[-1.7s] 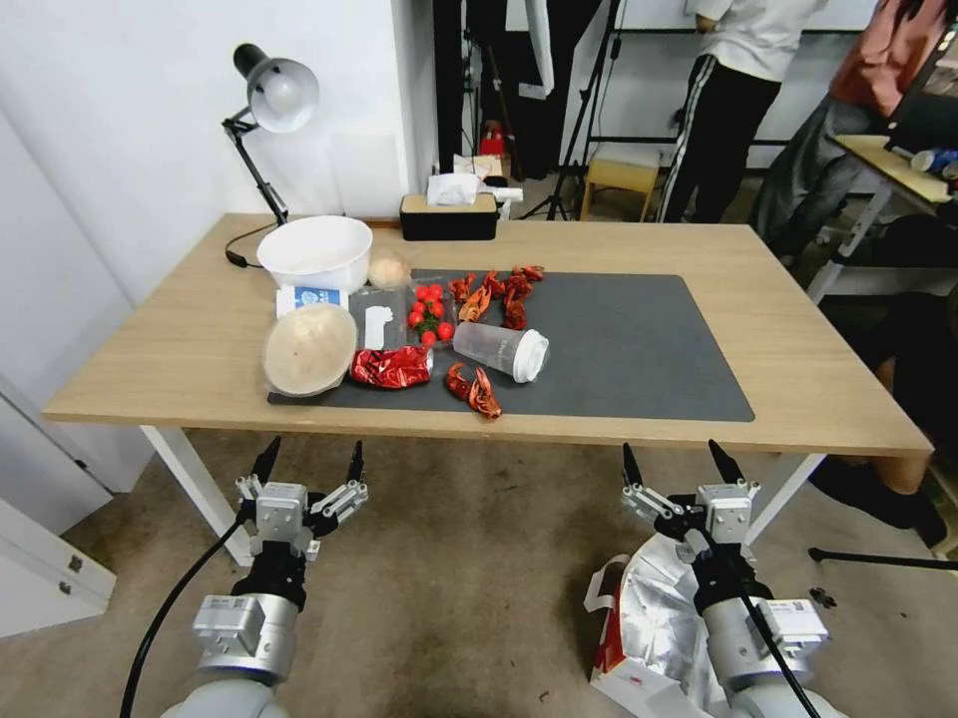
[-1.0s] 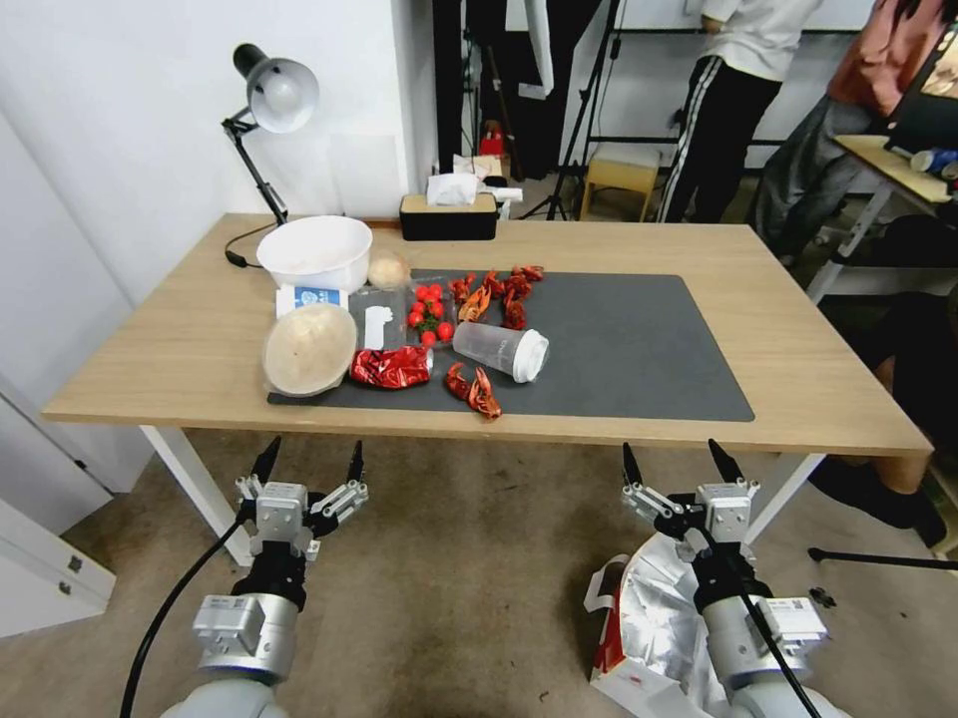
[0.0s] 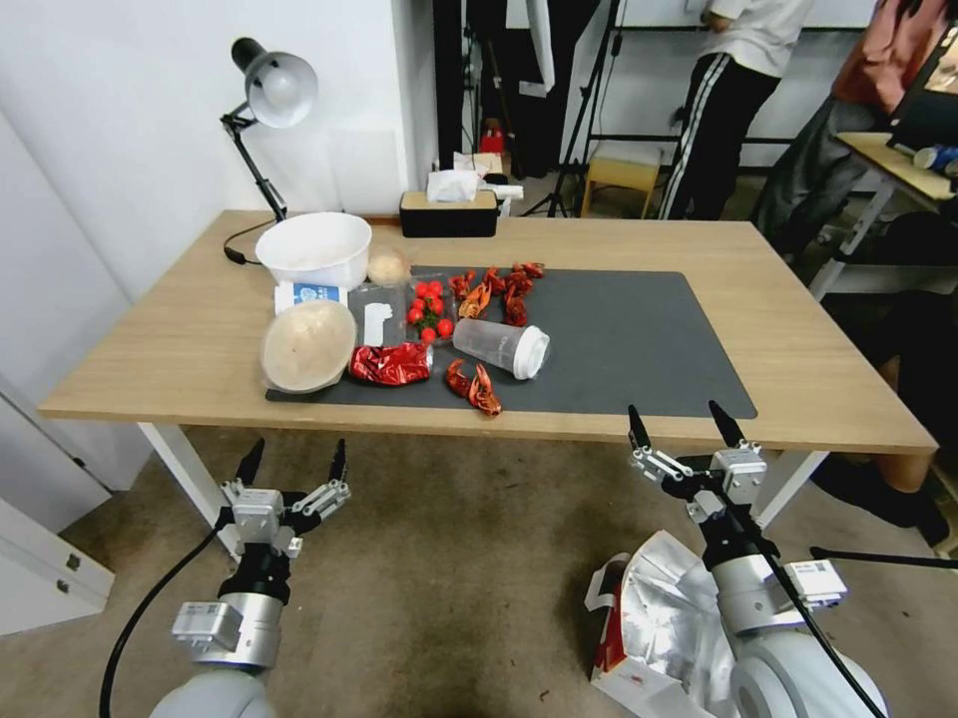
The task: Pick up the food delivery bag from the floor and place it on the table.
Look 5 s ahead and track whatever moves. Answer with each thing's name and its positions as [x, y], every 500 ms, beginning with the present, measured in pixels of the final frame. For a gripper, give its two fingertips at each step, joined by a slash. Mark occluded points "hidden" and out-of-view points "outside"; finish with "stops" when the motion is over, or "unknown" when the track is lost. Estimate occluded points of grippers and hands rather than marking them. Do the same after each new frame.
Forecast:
red and white delivery bag: [680, 639] [682, 635] [684, 632] [687, 629] [690, 626] [693, 623] [697, 621] [701, 618] [706, 615] [709, 613] [713, 611]
robot's left gripper: [268, 440]/[345, 441] [279, 443]/[355, 445] [282, 443]/[358, 446] [286, 445]/[362, 449] [285, 445]/[360, 449] [290, 445]/[364, 450] [290, 442]/[365, 448] [290, 441]/[365, 447] [295, 443]/[369, 450] stops
robot's right gripper: [711, 404]/[633, 408] [720, 404]/[641, 407] [723, 405]/[643, 407] [723, 405]/[644, 406] [728, 406]/[648, 406] [730, 406]/[649, 405] [729, 412]/[649, 409] [729, 414]/[650, 413] [730, 414]/[650, 413] stops

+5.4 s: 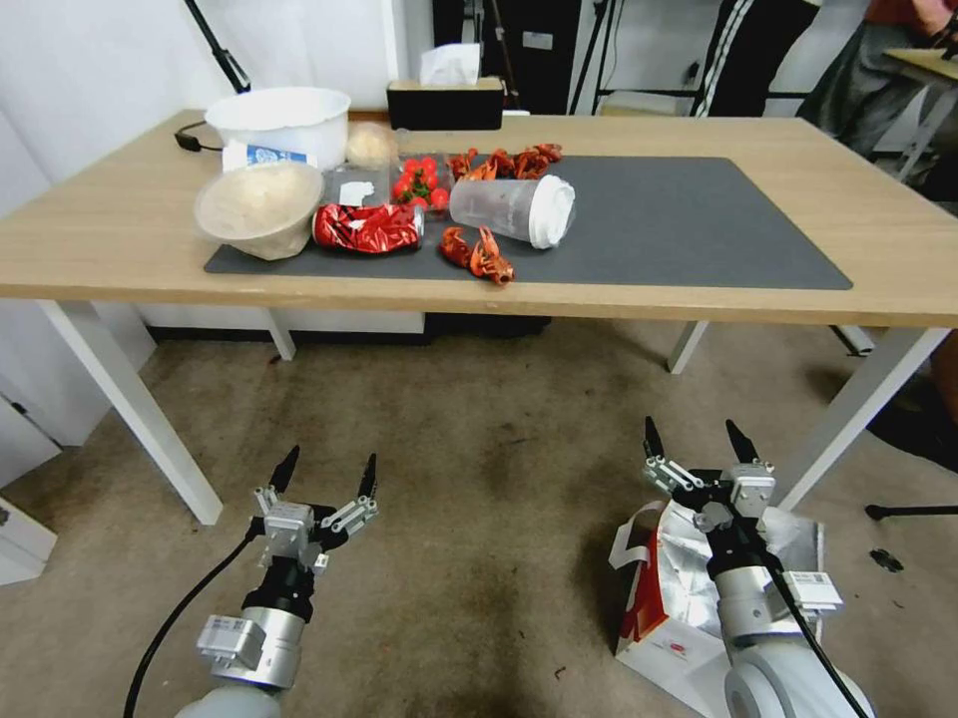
red and white delivery bag: [716, 609] [719, 605] [724, 601] [729, 595] [735, 591] [742, 585] [749, 580] stops
robot's left gripper: [302, 447]/[375, 455] [311, 451]/[383, 460] [318, 453]/[389, 462] [318, 453]/[389, 463] [321, 451]/[392, 461] [326, 453]/[396, 463] [327, 453]/[397, 464] [318, 448]/[392, 459] [309, 446]/[382, 454] [316, 448]/[387, 457] [317, 451]/[389, 460]
robot's right gripper: [728, 422]/[650, 419] [729, 421]/[652, 417] [735, 419]/[657, 414] [736, 418]/[659, 413] [735, 419]/[658, 413] [735, 422]/[659, 416] [739, 420]/[662, 413] [766, 428]/[685, 419] [897, 455]/[799, 436] [941, 484]/[844, 464] [930, 507]/[840, 486]

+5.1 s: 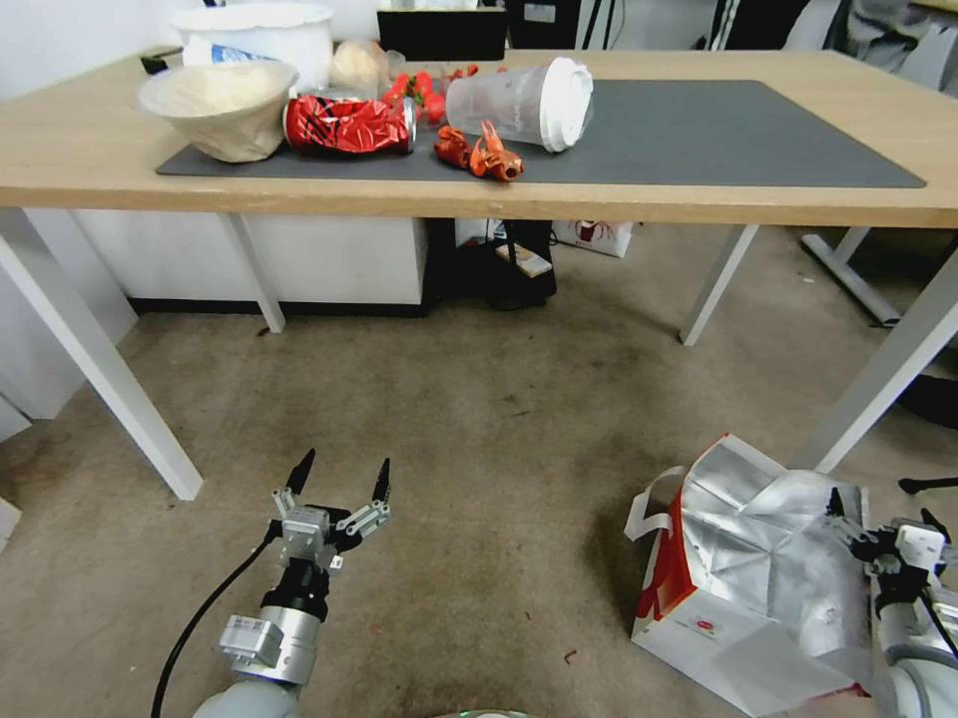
red and white delivery bag: [751, 577] [751, 578] [750, 578] [742, 581] [731, 589] [730, 589] [732, 586] [733, 584] [735, 587] [738, 592] [736, 596]
robot's left gripper: [317, 450]/[389, 460] [321, 452]/[393, 461] [319, 449]/[392, 458] [317, 449]/[389, 458] [309, 446]/[382, 455] [300, 437]/[375, 449] [291, 426]/[368, 435] [292, 423]/[369, 432] [295, 425]/[371, 435] [296, 430]/[373, 442] [297, 433]/[374, 445]
robot's right gripper: [926, 510]/[838, 489] [888, 510]/[833, 496] [858, 507]/[850, 504] [849, 500]/[849, 500] [784, 456]/[783, 456] [704, 400]/[704, 400] [690, 383]/[690, 383] [694, 396]/[693, 397] [696, 400]/[696, 401] [696, 405]/[696, 405] [699, 409]/[699, 409]

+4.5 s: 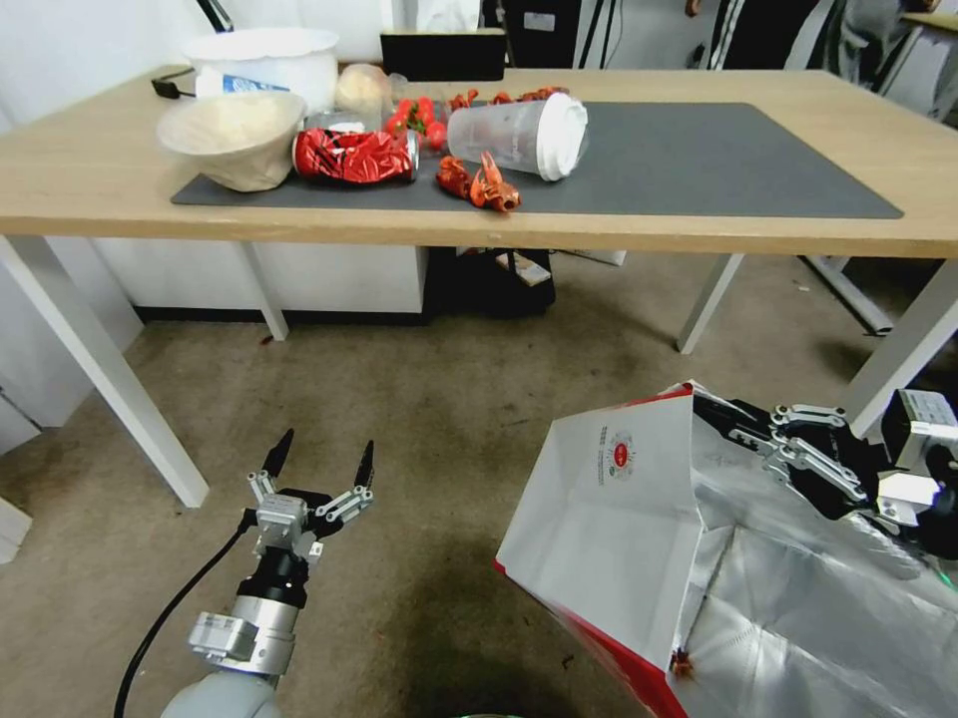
red and white delivery bag: [738, 592] [736, 596] [734, 601] [733, 601] [733, 601] [730, 606] [727, 611] stops
robot's right gripper: [696, 405]/[696, 405] [699, 409]/[699, 409] [691, 415]/[691, 416] [695, 412]/[695, 412] [692, 415]/[692, 416] [689, 422]/[689, 422] [686, 429]/[686, 430] [688, 432]/[688, 432] stops

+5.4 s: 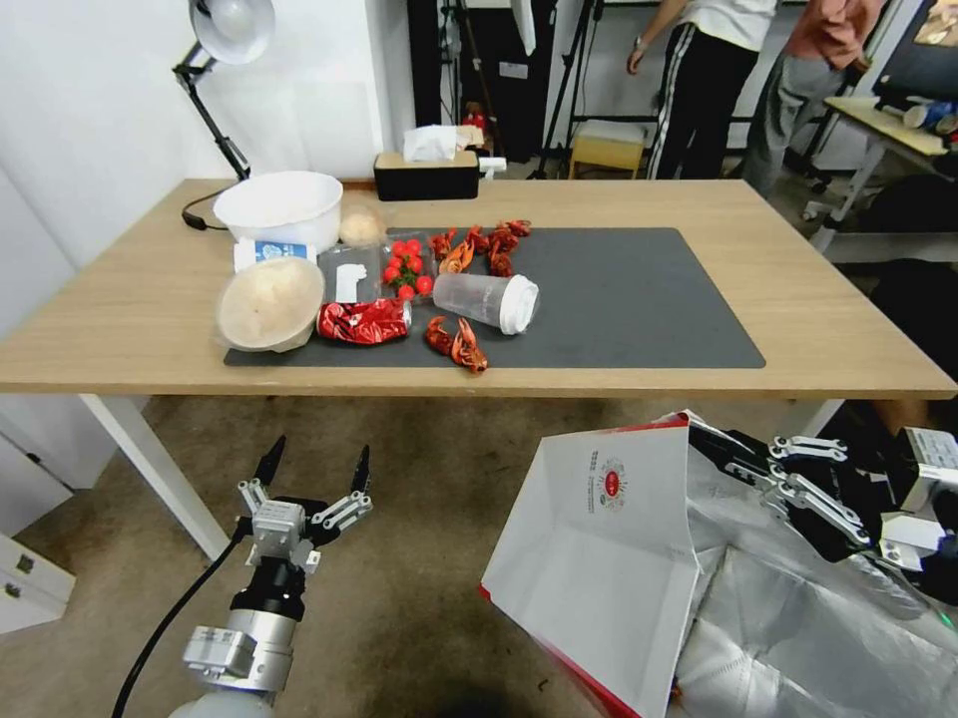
red and white delivery bag: [728, 615] [728, 615] [728, 615] [728, 615] [728, 615] [719, 589] [698, 493] [685, 371] [700, 334] [715, 296] [709, 273]
robot's right gripper: [692, 435]/[692, 435] [692, 437]/[692, 437] [693, 437]/[693, 437] [694, 437]/[694, 437] [694, 436]/[694, 436] [691, 428]/[691, 429] [718, 272]/[718, 272] [777, 141]/[777, 141] [858, 95]/[858, 95] [863, 133]/[863, 133] [875, 155]/[862, 144]

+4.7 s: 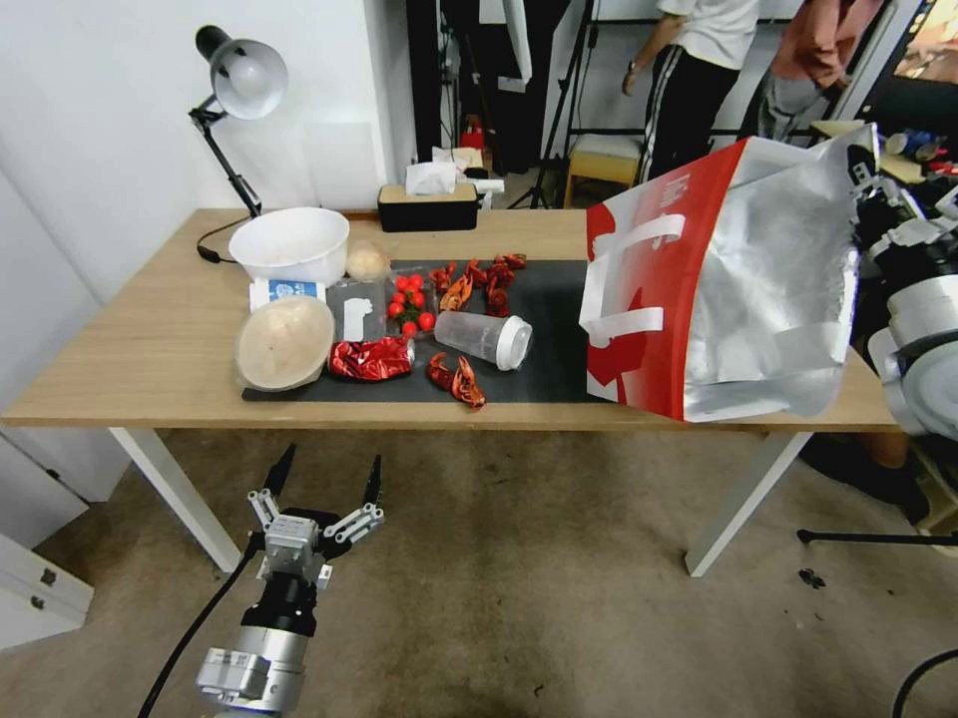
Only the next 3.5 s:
red and white delivery bag: [721, 281] [701, 268] [689, 260] stops
robot's left gripper: [298, 446]/[380, 457] [300, 447]/[382, 458] [298, 446]/[381, 457] [290, 444]/[374, 454] [283, 443]/[367, 451] [284, 447]/[365, 455] [278, 451]/[358, 457] [274, 451]/[354, 457]
robot's right gripper: [858, 149]/[857, 148] [886, 151]/[863, 134] [896, 155]/[852, 131] [875, 179]/[799, 177] [839, 268]/[748, 269] [786, 389]/[707, 395] [776, 420]/[700, 424] [782, 422]/[705, 424]

